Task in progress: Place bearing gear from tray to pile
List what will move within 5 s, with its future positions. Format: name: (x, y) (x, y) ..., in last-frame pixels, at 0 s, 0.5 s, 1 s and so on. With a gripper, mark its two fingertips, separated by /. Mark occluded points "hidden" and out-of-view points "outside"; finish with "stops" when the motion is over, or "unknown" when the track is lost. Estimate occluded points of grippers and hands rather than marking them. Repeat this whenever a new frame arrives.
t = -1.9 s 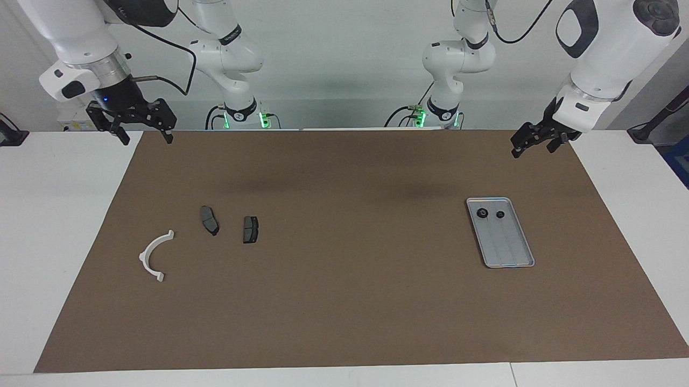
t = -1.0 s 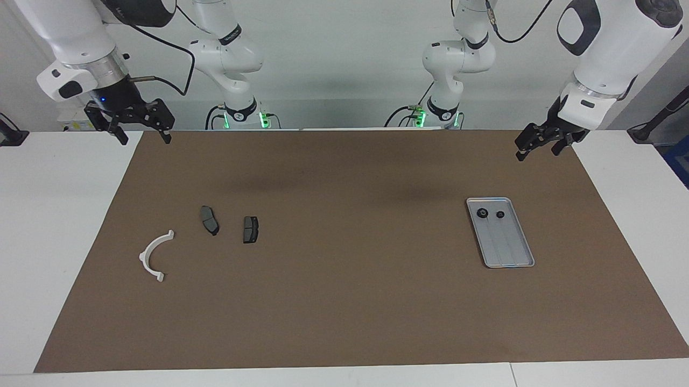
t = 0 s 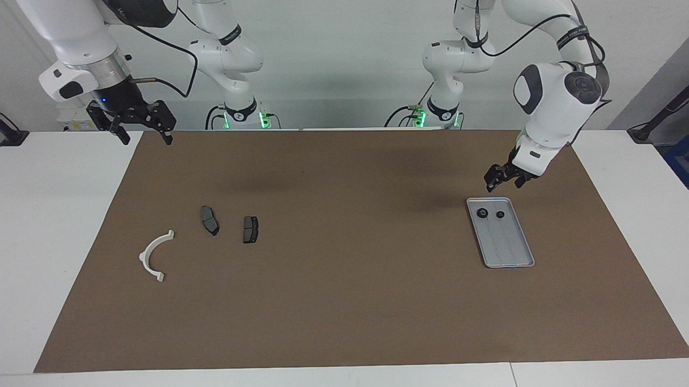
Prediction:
larger black bearing gear: (482, 213) (482, 213) (482, 213) (482, 213) (482, 213) (482, 213) (482, 213) (482, 213) (482, 213) (477, 214) (440, 212)
robot's left gripper: (491, 190)/(518, 186) (483, 204)/(502, 200) (477, 216)/(498, 211) (480, 216)/(498, 212) (478, 216)/(496, 212) (475, 216)/(493, 212) (477, 216)/(490, 214) (476, 217)/(490, 214) (477, 217)/(488, 215) (481, 217)/(491, 215) (438, 215)/(447, 212)

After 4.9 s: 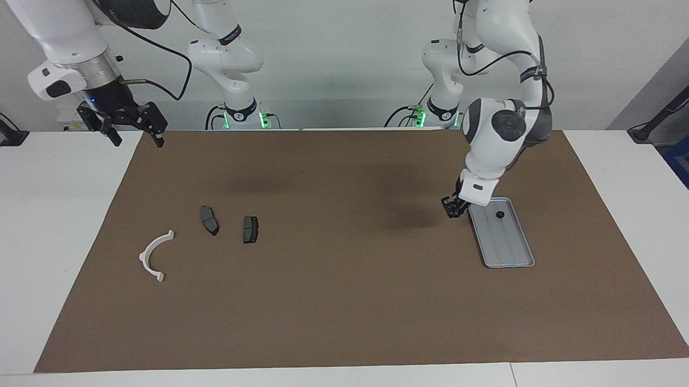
larger black bearing gear: (451, 213) (391, 208) (346, 223) (341, 227) (340, 228) (341, 228) (345, 225) stops
robot's left gripper: (451, 217)/(460, 213) (392, 210)/(401, 205) (346, 226)/(355, 221) (339, 230)/(347, 224) (339, 231)/(347, 225) (341, 231)/(349, 225) (340, 234)/(356, 222) (378, 231)/(401, 215) (444, 215)/(470, 205) (479, 214)/(507, 212) (488, 216)/(511, 216)
robot's right gripper: (120, 143)/(159, 144) (118, 143)/(157, 144) (117, 143)/(156, 144) (117, 143)/(156, 144) (117, 143)/(156, 144) (118, 145)/(157, 146) (120, 168)/(159, 169) (136, 188)/(174, 189) (201, 223)/(237, 224) (280, 221)/(313, 223) (325, 223)/(356, 225)

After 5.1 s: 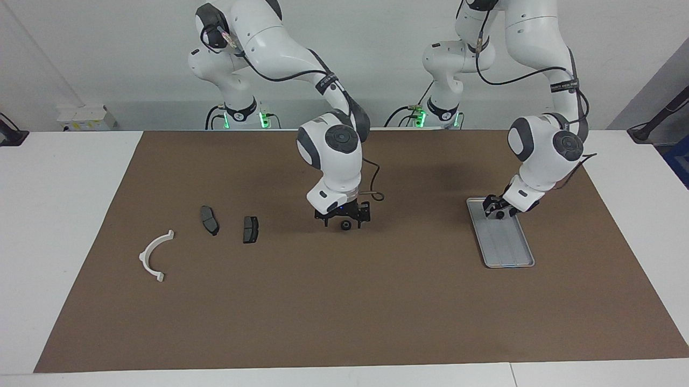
larger black bearing gear: (346, 225) (346, 225) (346, 225) (346, 225) (346, 225) (346, 225) (346, 225) (338, 229) (264, 245) (186, 252) (187, 254)
smaller black bearing gear: (501, 214) (501, 214) (501, 214) (501, 214) (501, 214) (500, 214) (480, 213) (441, 212) (386, 208) (332, 221) (334, 225)
robot's left gripper: (488, 216)/(511, 216) (492, 215)/(511, 215) (491, 216)/(507, 215) (493, 216)/(507, 216) (496, 217)/(504, 216) (496, 217)/(503, 216) (481, 215)/(488, 214) (441, 215)/(447, 213) (387, 210)/(393, 208) (332, 223)/(338, 220) (331, 230)/(337, 227)
robot's right gripper: (328, 225)/(358, 226) (330, 224)/(359, 225) (328, 224)/(356, 226) (330, 223)/(358, 224) (331, 223)/(359, 224) (331, 224)/(358, 225) (339, 226)/(350, 226) (332, 229)/(343, 230) (259, 245)/(272, 245) (182, 253)/(195, 252) (178, 252)/(191, 250)

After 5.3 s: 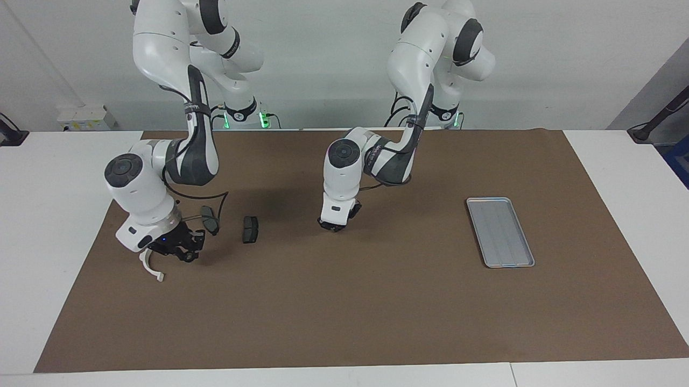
robot's left gripper: (334, 231)/(341, 228) (336, 232)/(342, 228) (335, 236)/(352, 226) (365, 229)/(388, 212) (440, 193)/(465, 177) (508, 157)/(534, 145) (529, 150)/(556, 141) (524, 156)/(551, 147) stops
robot's right gripper: (183, 258)/(196, 256) (179, 261)/(192, 259) (179, 261)/(196, 258) (172, 257)/(205, 252) (199, 242)/(235, 238) (280, 222)/(315, 222) (318, 221)/(348, 223) (318, 227)/(347, 228) (328, 224)/(357, 224) (326, 226)/(351, 227) (327, 227)/(349, 228)

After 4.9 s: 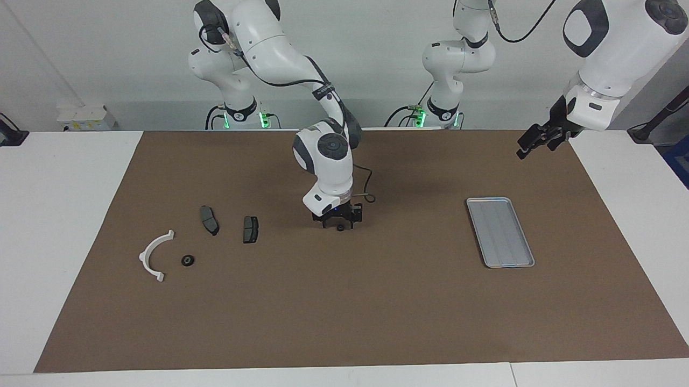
smaller black bearing gear: (340, 227) (339, 227) (319, 239) (253, 255) (224, 265) (215, 267) (215, 262) (216, 256) stops
robot's right gripper: (326, 226)/(350, 227) (335, 228)/(342, 228) (319, 238)/(326, 238) (247, 255)/(256, 254) (220, 268)/(229, 267) (208, 269)/(216, 267) (213, 262)/(221, 261) (212, 257)/(219, 255) (198, 257)/(228, 252) (173, 243)/(209, 237) (141, 179)/(183, 176)

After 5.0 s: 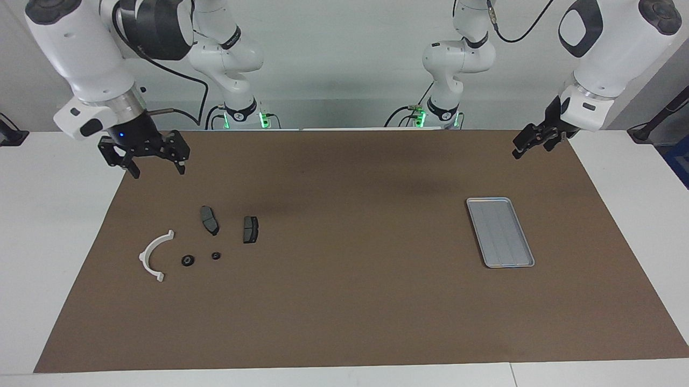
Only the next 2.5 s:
robot's right gripper: (139, 174)/(181, 171) (122, 143)/(164, 142) (122, 140)/(164, 139) (128, 140)/(168, 139) (133, 146)/(173, 145) (135, 155)/(174, 154)

